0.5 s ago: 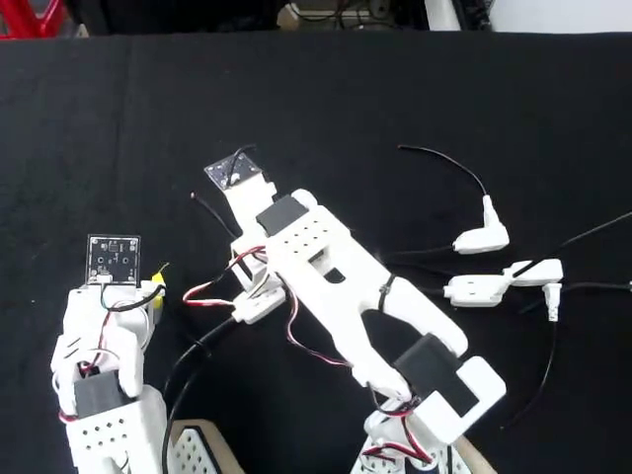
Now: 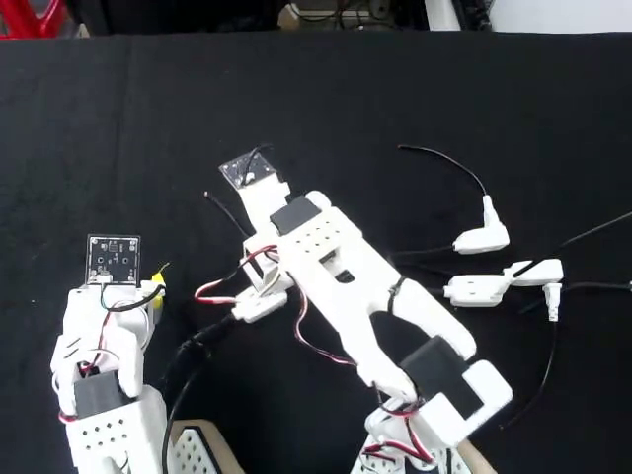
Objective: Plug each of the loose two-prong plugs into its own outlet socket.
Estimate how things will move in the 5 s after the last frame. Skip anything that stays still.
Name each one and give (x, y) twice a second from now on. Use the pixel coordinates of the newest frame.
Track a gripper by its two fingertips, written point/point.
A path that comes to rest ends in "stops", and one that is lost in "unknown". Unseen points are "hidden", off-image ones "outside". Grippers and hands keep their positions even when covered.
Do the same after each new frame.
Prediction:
white socket with plug and black cords: (261, 302) (280, 305) (298, 308) (346, 303) (401, 295) (455, 288) (466, 286) stops
white socket with plug and black cords: (478, 289) (481, 289) (483, 289) (494, 291) (507, 293) (520, 296) stops
left gripper: (117, 288)/(159, 276) (117, 288)/(159, 276) (117, 288)/(159, 276) (117, 288)/(159, 276) (117, 288)/(159, 276) (117, 288)/(159, 276) (117, 288)/(159, 276) (117, 288)/(159, 276) (117, 288)/(159, 276) (117, 288)/(152, 276) (119, 295)/(143, 287)
right gripper: (263, 284)/(278, 274) (281, 288)/(295, 277) (299, 292)/(313, 281) (350, 287)/(366, 276) (409, 279)/(427, 269) (468, 272)/(487, 262) (449, 277)/(467, 268) (410, 284)/(425, 277) (387, 302)/(398, 295) (381, 313)/(390, 306) (380, 314)/(390, 307)

